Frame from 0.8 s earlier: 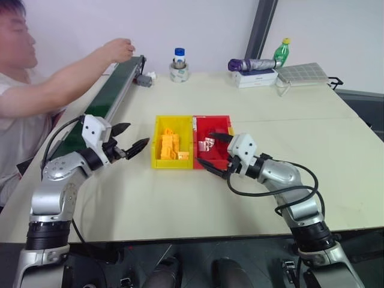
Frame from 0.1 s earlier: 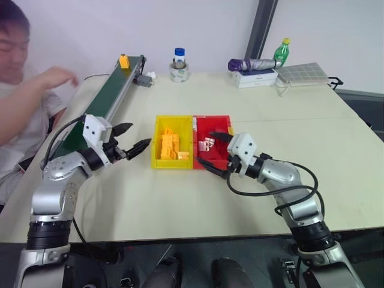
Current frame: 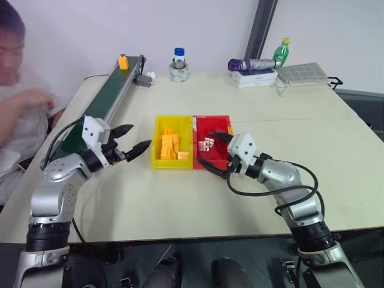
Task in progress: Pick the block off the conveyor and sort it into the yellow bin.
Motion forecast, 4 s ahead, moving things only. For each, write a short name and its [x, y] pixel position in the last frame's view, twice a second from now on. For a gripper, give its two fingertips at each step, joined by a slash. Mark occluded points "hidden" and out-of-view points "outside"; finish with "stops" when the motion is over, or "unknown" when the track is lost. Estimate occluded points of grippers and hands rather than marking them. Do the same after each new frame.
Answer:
yellow block: [123, 62] [119, 68] [116, 74] [112, 81] [106, 89] [100, 97] [92, 107] [86, 115] [120, 114]
left gripper: [134, 125]/[151, 140] [100, 132]/[124, 141] [64, 141]/[94, 144] [48, 145]/[79, 143] [50, 140]/[81, 138] [54, 124]/[83, 123] [69, 112]/[93, 112] [77, 116]/[95, 116] [114, 114]/[129, 116]

